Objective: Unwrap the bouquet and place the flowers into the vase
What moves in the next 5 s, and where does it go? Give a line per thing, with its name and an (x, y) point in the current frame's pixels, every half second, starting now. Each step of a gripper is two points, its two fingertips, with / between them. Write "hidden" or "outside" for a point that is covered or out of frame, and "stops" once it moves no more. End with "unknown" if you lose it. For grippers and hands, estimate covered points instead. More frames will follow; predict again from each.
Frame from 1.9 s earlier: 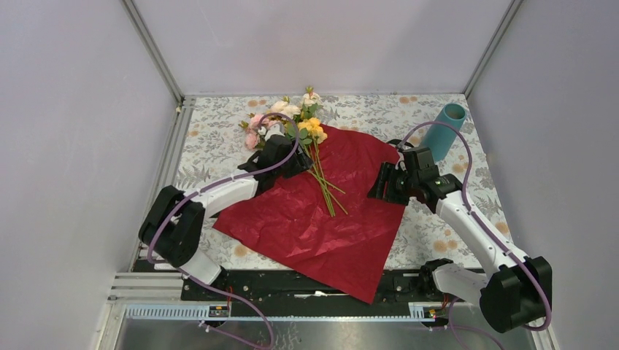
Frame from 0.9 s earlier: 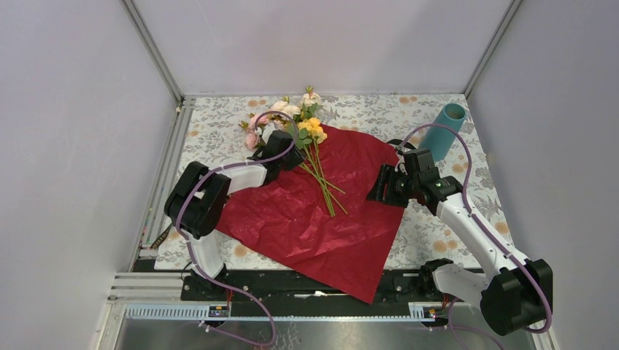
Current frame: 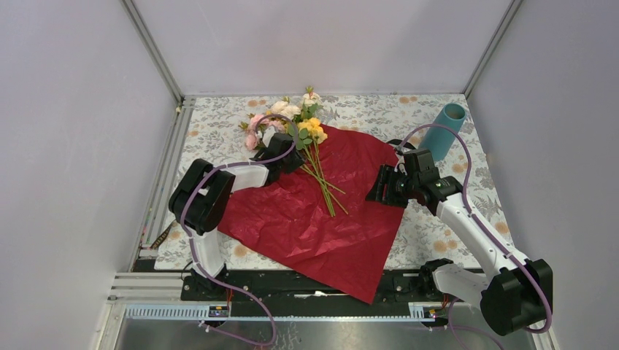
pink flower stem with two large blooms: (288, 153) (291, 151) (288, 144) (284, 137) (315, 151) (329, 161) (344, 161) (363, 147) (423, 91) (468, 41) (492, 16)
robot's left gripper: (298, 162)/(304, 158) (302, 161)/(303, 160) (297, 152)/(298, 151) (296, 153)/(297, 152) (320, 183)/(320, 184) (334, 198)/(334, 198) (341, 201)/(342, 201) (299, 174)/(318, 183) (235, 161)/(262, 160) (209, 163)/(239, 158) (203, 163)/(233, 156)
robot's right gripper: (366, 198)/(380, 201) (366, 198)/(380, 201) (367, 198)/(381, 202) (363, 193)/(378, 195) (337, 183)/(344, 176) (330, 183)/(336, 178) (330, 181)/(331, 180) (362, 159)/(362, 159) (421, 110)/(421, 110) (466, 43)/(466, 43) (494, 18)/(494, 18)

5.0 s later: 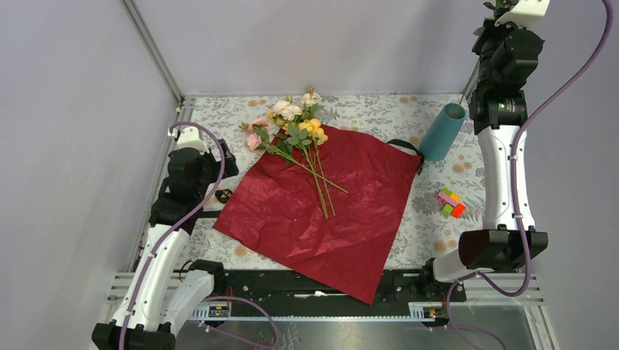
pink flower stem with two large blooms: (493, 15) (485, 35) (477, 55) (468, 72) (470, 71) stops
robot's left gripper: (203, 163)/(233, 156) (201, 165)/(231, 157) (200, 164)/(229, 155) (204, 163)/(232, 154) (204, 163)/(233, 154) (206, 163)/(234, 155) (227, 166)/(251, 158) (283, 175)/(301, 169) (314, 186)/(325, 182) stops
robot's right gripper: (495, 18)/(495, 18) (484, 36)/(484, 36) (468, 68)/(468, 68) (463, 84)/(464, 85) (455, 85)/(474, 88) (460, 88)/(491, 97) (435, 117)/(459, 128) (386, 158)/(406, 163) (382, 164)/(400, 168) stops

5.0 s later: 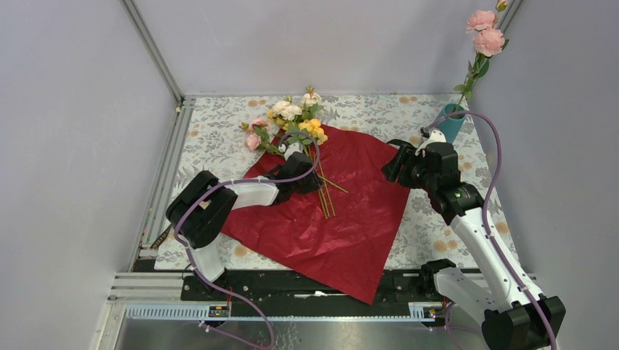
cream white flower stem: (302, 148) (303, 147) (306, 145) (310, 136) (324, 119) (344, 120) (353, 128) (359, 132) (374, 120) (394, 103) (414, 86)
robot's left gripper: (317, 184)/(322, 182) (319, 184)/(321, 183) (320, 183)/(320, 182) (324, 176)/(325, 176) (330, 179)/(330, 179) (334, 194)/(334, 194) (337, 203)/(337, 204) (340, 207)/(340, 208) (344, 210)/(345, 211) (319, 185)/(340, 199) (223, 165)/(253, 166)
robot's right gripper: (382, 169)/(397, 172) (383, 169)/(396, 172) (383, 169)/(396, 172) (382, 170)/(395, 173) (359, 167)/(373, 169) (349, 155)/(355, 155) (346, 148)/(351, 148) (349, 145)/(354, 146) (353, 146)/(353, 147) (372, 144)/(372, 144) (409, 104)/(409, 104)

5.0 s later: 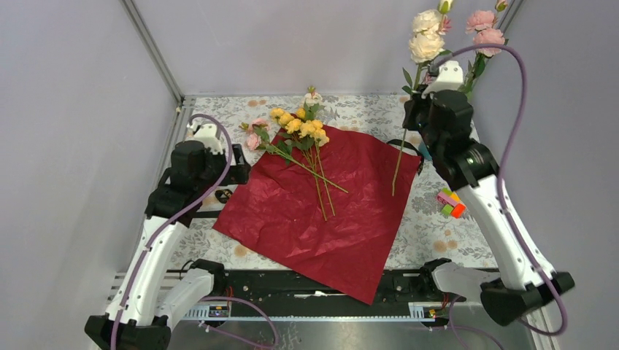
cream white flower stem: (416, 84) (463, 54) (505, 42) (519, 43) (514, 54) (504, 64) (496, 71) (489, 78) (496, 85) (496, 80) (495, 78)
robot's left gripper: (221, 166)/(251, 166) (206, 176)/(237, 174) (203, 176)/(234, 174) (204, 176)/(234, 174) (204, 176)/(234, 173) (205, 177)/(235, 174) (206, 176)/(236, 173) (207, 177)/(236, 174) (208, 177)/(238, 174) (208, 176)/(238, 174) (217, 176)/(243, 170)
robot's right gripper: (409, 103)/(409, 103) (456, 50)/(456, 50) (516, 27)/(516, 27) (515, 43)/(515, 43) (499, 59)/(499, 59) (485, 78)/(485, 78) (474, 84)/(474, 84) (467, 92)/(468, 92) (457, 97)/(475, 104) (454, 104)/(479, 115) (453, 127)/(477, 141)

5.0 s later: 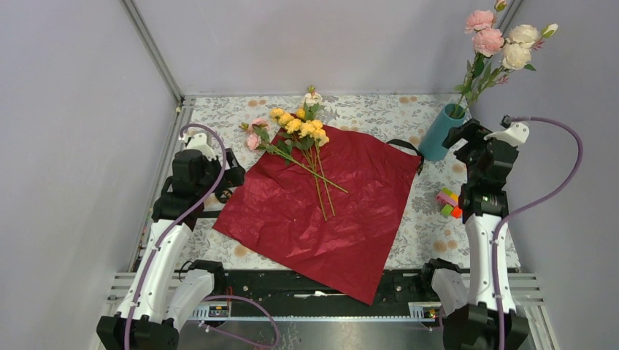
robot's left gripper: (217, 176)/(244, 170) (261, 188)/(279, 176) (299, 184)/(310, 174) (303, 177)/(311, 170) (307, 175)/(313, 169) (305, 174)/(309, 169) (306, 173)/(309, 169) (307, 171)/(310, 168) (308, 170)/(310, 168) (309, 167)/(310, 166) (301, 170)/(302, 169)
robot's right gripper: (452, 128)/(477, 142) (427, 146)/(445, 158) (419, 156)/(432, 164) (415, 159)/(428, 167) (414, 160)/(427, 168) stops

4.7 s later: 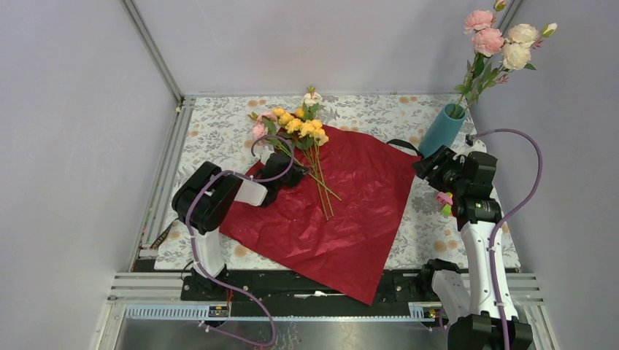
pink flower stem with spread blooms and bud: (286, 151) (275, 140) (283, 121) (308, 130) (319, 138) (324, 142) (332, 143) (360, 133) (430, 100) (472, 59) (494, 50)
robot's left gripper: (307, 169)/(308, 169) (299, 164)/(299, 164) (301, 163)/(302, 163) (318, 190)/(318, 191) (322, 200)/(322, 200) (323, 201)/(324, 202) (321, 195)/(326, 202) (280, 165)/(297, 174) (209, 161)/(236, 155) (200, 164)/(228, 158) (200, 164)/(228, 158)
robot's right gripper: (413, 164)/(426, 171) (412, 164)/(425, 171) (381, 162)/(394, 166) (318, 175)/(329, 172) (310, 162)/(320, 160) (313, 161)/(317, 160) (318, 159)/(319, 159) (346, 150)/(347, 149) (417, 117)/(418, 117) (457, 58)/(458, 58) (509, 33)/(510, 33)

